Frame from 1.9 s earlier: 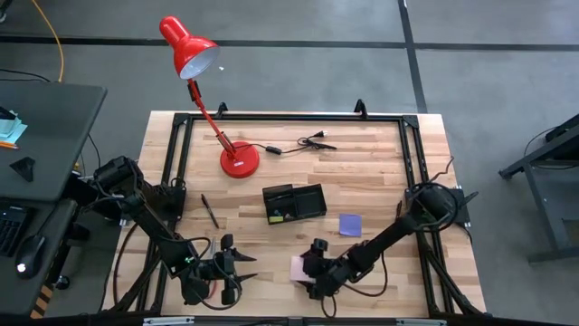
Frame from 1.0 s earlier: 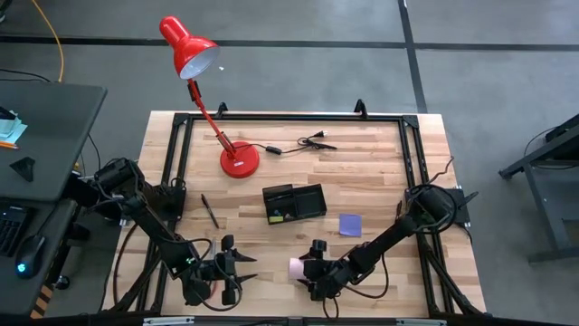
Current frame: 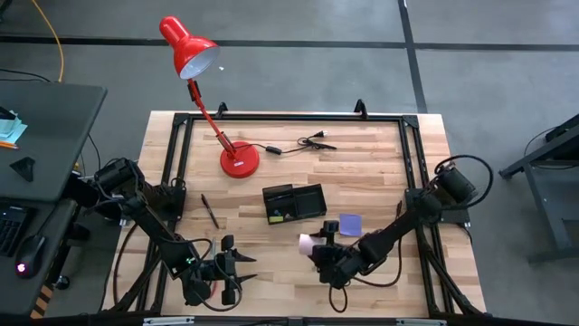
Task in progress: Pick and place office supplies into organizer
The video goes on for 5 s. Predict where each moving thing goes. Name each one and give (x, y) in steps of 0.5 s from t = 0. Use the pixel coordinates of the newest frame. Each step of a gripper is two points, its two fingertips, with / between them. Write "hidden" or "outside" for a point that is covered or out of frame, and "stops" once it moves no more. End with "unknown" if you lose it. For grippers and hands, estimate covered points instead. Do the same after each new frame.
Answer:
pink sticky note pad: (310, 244) (310, 232) (313, 213) (312, 200) (310, 200) (307, 203) (307, 204) (308, 203) (313, 208) stops
robot's right gripper: (307, 253)/(309, 234) (305, 242)/(306, 223) (313, 221)/(315, 202) (311, 205)/(312, 187) (310, 209)/(310, 192) (306, 211)/(305, 192) (307, 212)/(306, 190) (313, 217)/(312, 194) (329, 244)/(327, 222) (336, 236)/(338, 212) (341, 243)/(346, 219)

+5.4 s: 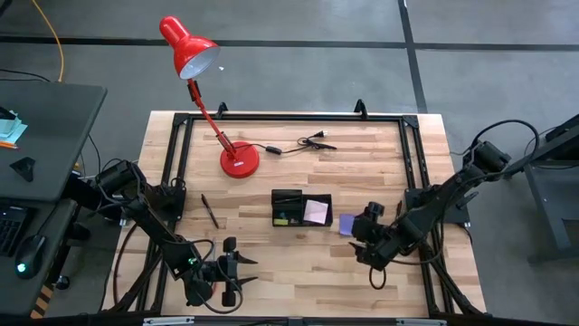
robot's left gripper: (258, 264)/(258, 277) (258, 264)/(258, 278) (258, 264)/(258, 277) (258, 264)/(258, 278) (258, 264)/(258, 277) (258, 264)/(258, 277) (258, 264)/(258, 277) (258, 260)/(259, 273) (254, 248)/(253, 262) (247, 222)/(242, 234) (246, 223)/(242, 235)
robot's right gripper: (349, 241)/(355, 218) (350, 228)/(356, 206) (349, 228)/(358, 207) (343, 250)/(347, 226) (343, 241)/(349, 219) (337, 240)/(343, 217) (342, 235)/(348, 214) (343, 234)/(346, 216) (353, 230)/(352, 211) (358, 235)/(355, 215) (353, 229)/(353, 211)

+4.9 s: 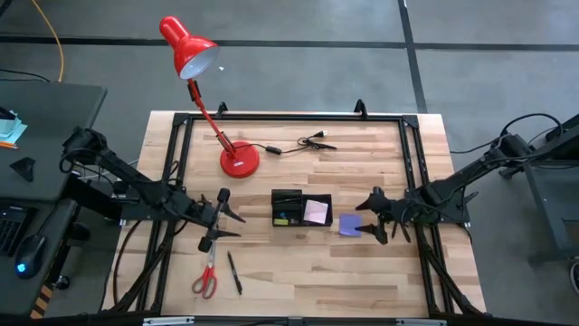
robot's right gripper: (354, 228)/(354, 210) (353, 228)/(353, 210) (355, 221)/(358, 203) (351, 226)/(354, 208) (348, 232)/(349, 214) (348, 232)/(350, 214) (345, 230)/(348, 215) (340, 230)/(342, 217) (343, 233)/(345, 219) stops

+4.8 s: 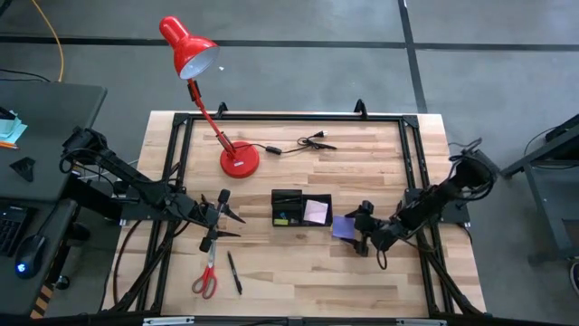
purple sticky note pad: (344, 227) (343, 227) (343, 230) (339, 236) (329, 249) (323, 234) (317, 218) (315, 211) stops
robot's right gripper: (341, 238)/(345, 217) (341, 234)/(345, 218) (341, 239)/(342, 225) (335, 246)/(336, 231) (327, 257)/(326, 242) (317, 249)/(318, 235) (312, 226)/(314, 213) (312, 214)/(314, 201) (309, 218)/(312, 198) (303, 218)/(309, 195) (311, 249)/(314, 227)

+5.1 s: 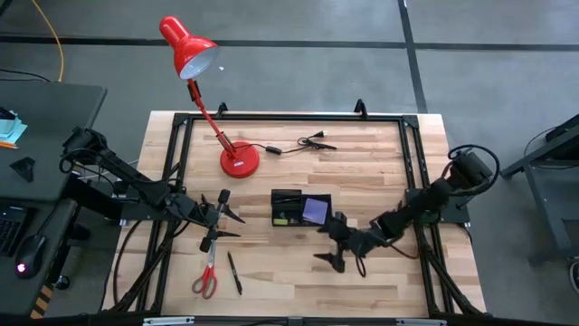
robot's right gripper: (313, 256)/(316, 233) (335, 268)/(342, 249) (357, 253)/(374, 238) (366, 251)/(387, 242) (380, 240)/(403, 241) (379, 238)/(402, 245) (383, 234)/(406, 243) (382, 231)/(406, 237) (383, 224)/(405, 229) (384, 221)/(405, 227) (386, 221)/(400, 225)

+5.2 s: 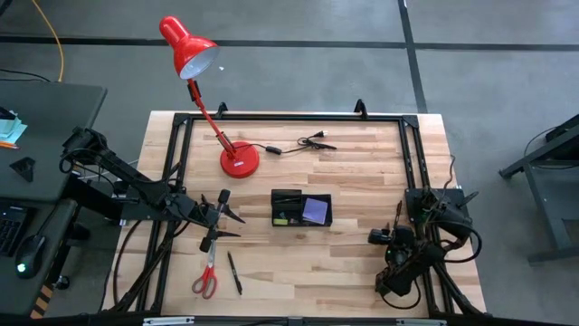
dark pen: (396, 219) (395, 218) (389, 216) (377, 216) (364, 216) (348, 215) (337, 221) (330, 223) (322, 232) (316, 237) (315, 231)
robot's left gripper: (245, 224)/(241, 236) (245, 224)/(241, 236) (245, 224)/(241, 236) (245, 224)/(241, 236) (245, 224)/(241, 236) (245, 224)/(241, 236) (245, 224)/(241, 236) (245, 224)/(241, 236) (246, 223)/(242, 235) (245, 220)/(241, 232) (246, 211)/(243, 224)
robot's right gripper: (387, 222)/(398, 225) (390, 223)/(392, 224) (387, 223)/(389, 223) (374, 223)/(375, 223) (365, 224)/(367, 224) (350, 225)/(351, 224) (340, 230)/(341, 228) (336, 230)/(337, 229) (327, 243)/(328, 241) (321, 243)/(322, 242) (316, 231)/(317, 230)

